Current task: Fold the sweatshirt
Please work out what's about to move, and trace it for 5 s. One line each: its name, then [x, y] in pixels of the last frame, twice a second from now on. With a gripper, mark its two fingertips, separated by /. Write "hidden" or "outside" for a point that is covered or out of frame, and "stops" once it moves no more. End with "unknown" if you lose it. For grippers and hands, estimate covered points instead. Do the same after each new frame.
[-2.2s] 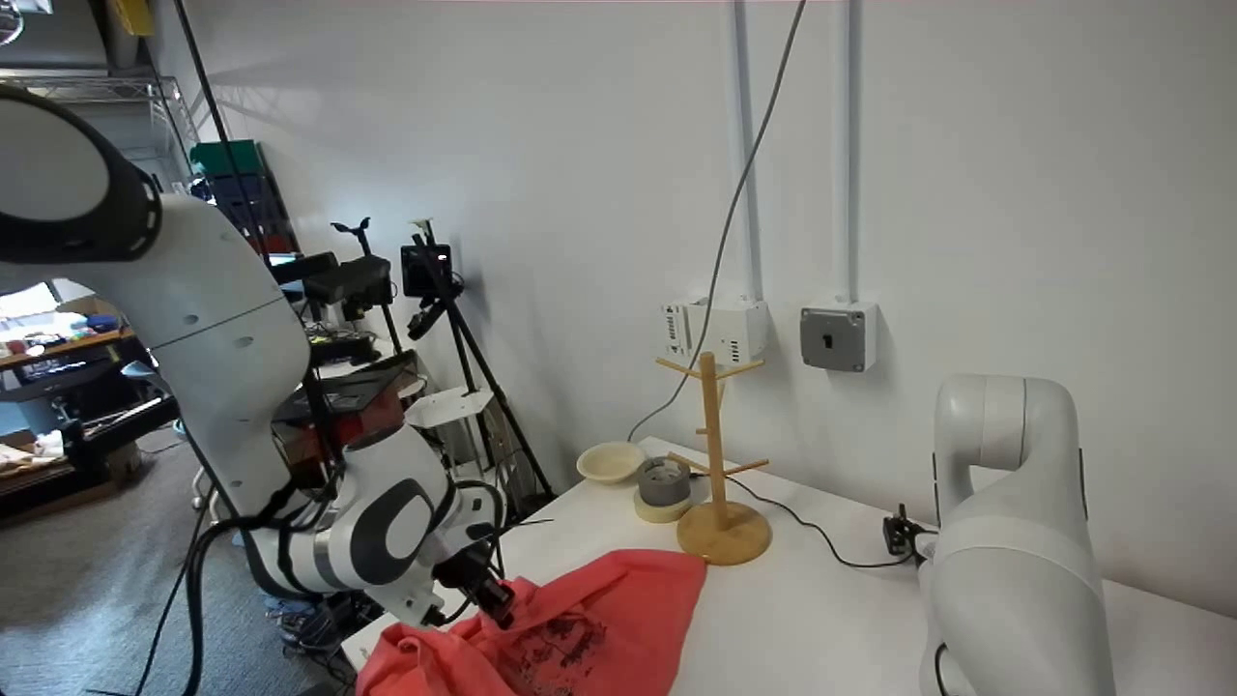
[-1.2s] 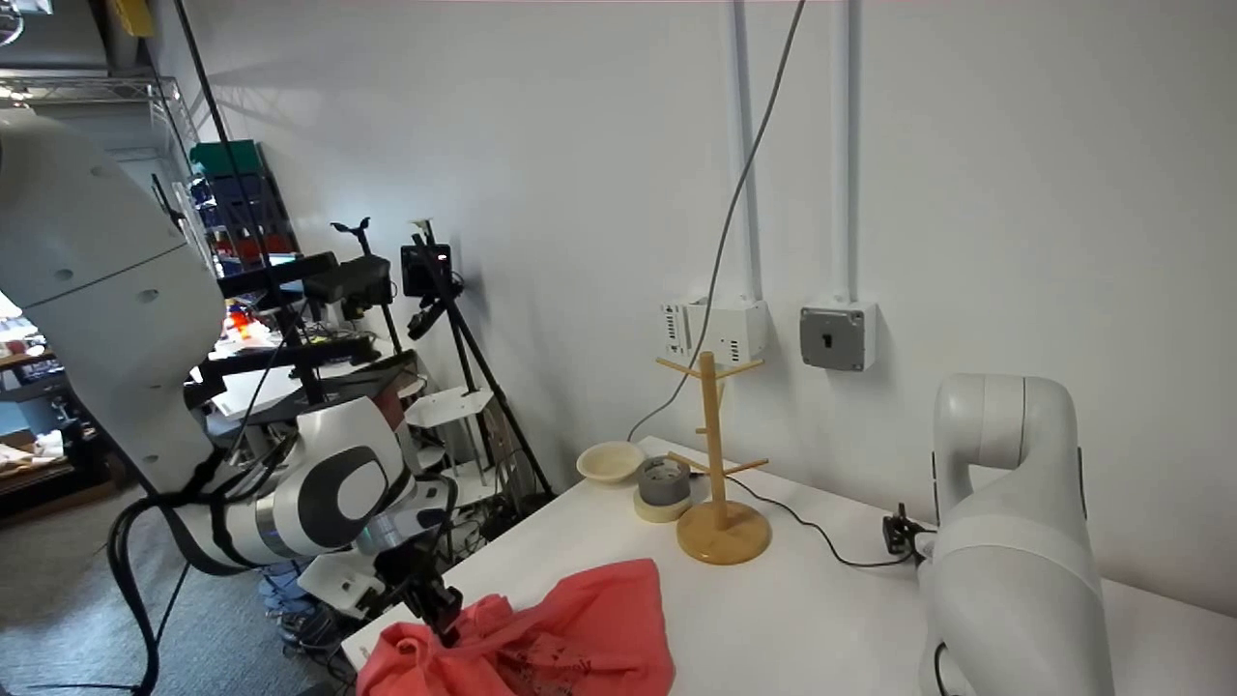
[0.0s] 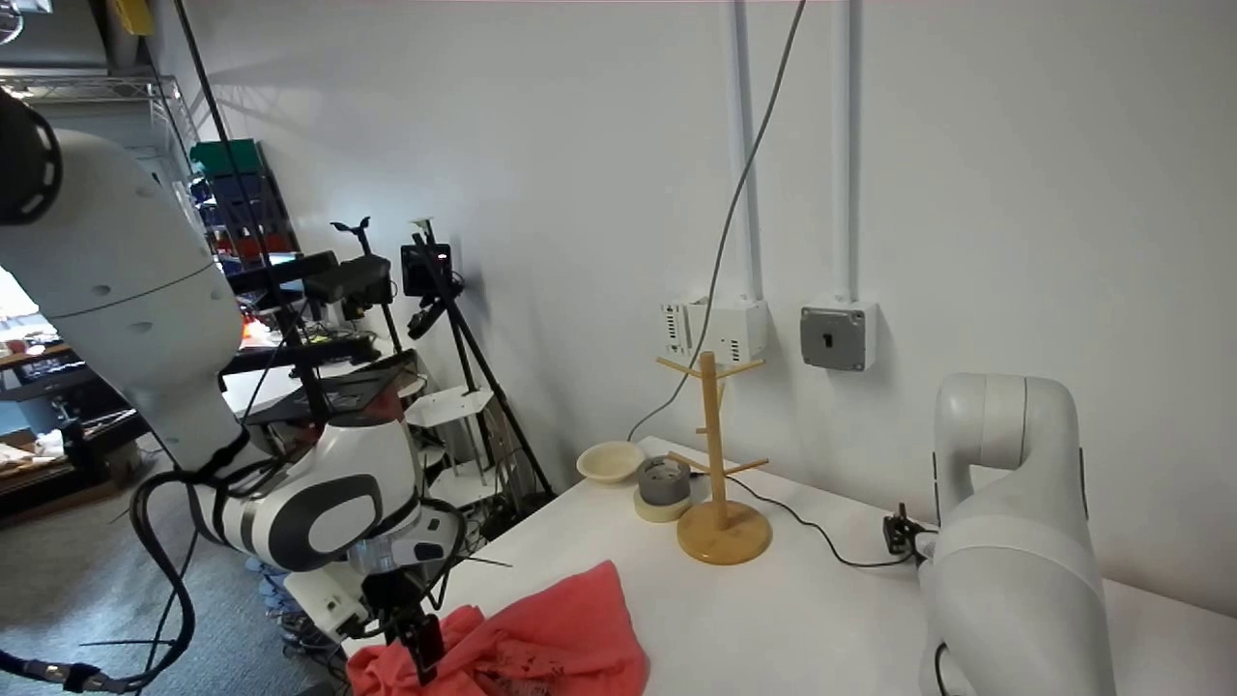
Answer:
gripper: [428, 674]/[399, 646] [448, 662]/[413, 631] [468, 629]/[427, 606] [524, 564]/[480, 551] [563, 550]/[521, 538] [581, 556]/[541, 543] [590, 566]/[551, 552] [586, 582]/[557, 571] [577, 581]/[572, 578] [574, 583]/[573, 582] [542, 602]/[541, 601]

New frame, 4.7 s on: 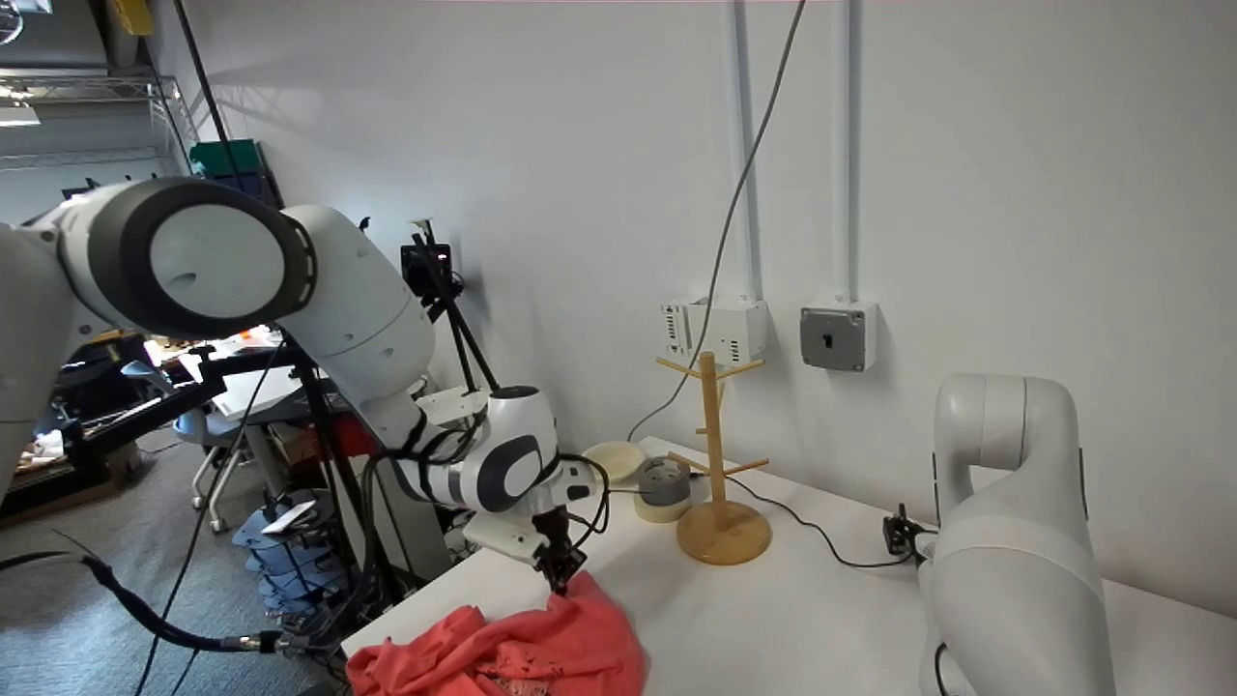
red sweatshirt: [516, 655] [509, 661] [503, 665] [496, 668] [492, 670] [489, 672] stops
gripper: [562, 592]/[560, 591] [534, 610]/[533, 609] [531, 620]/[530, 619] [510, 643]/[508, 642] [526, 664]/[525, 663] [536, 682]/[535, 681] outside outside outside outside outside

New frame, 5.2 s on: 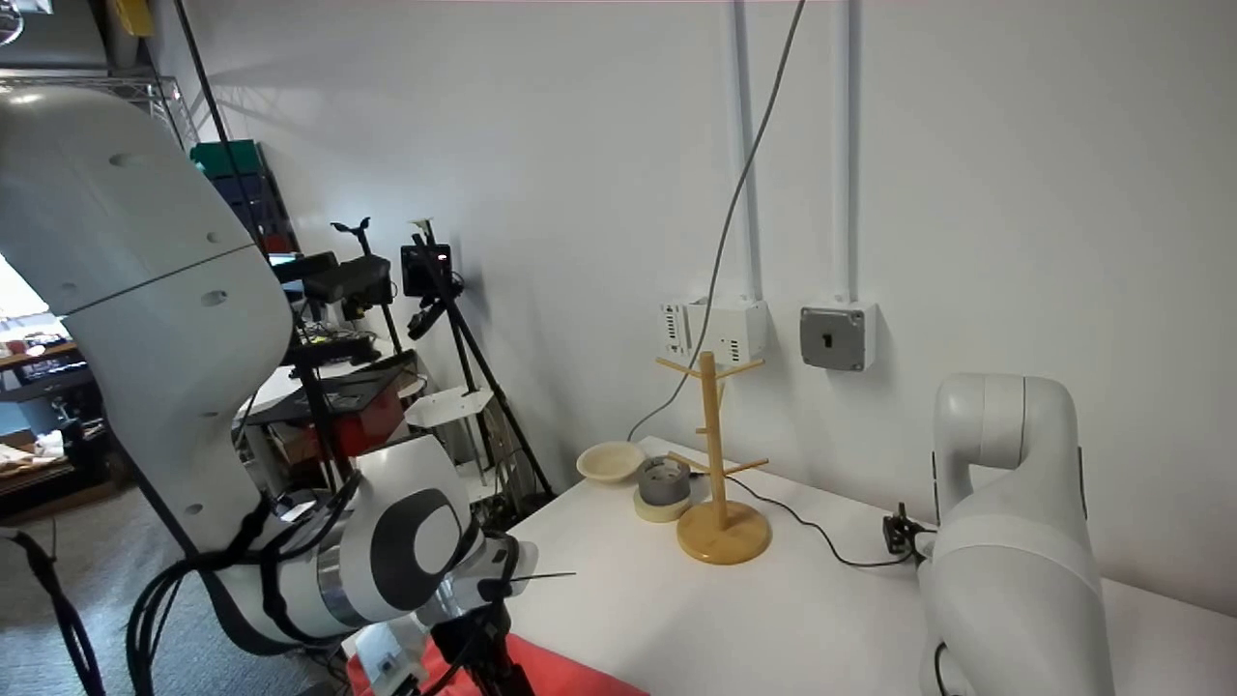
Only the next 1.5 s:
gripper: outside outside/[495, 678] stops

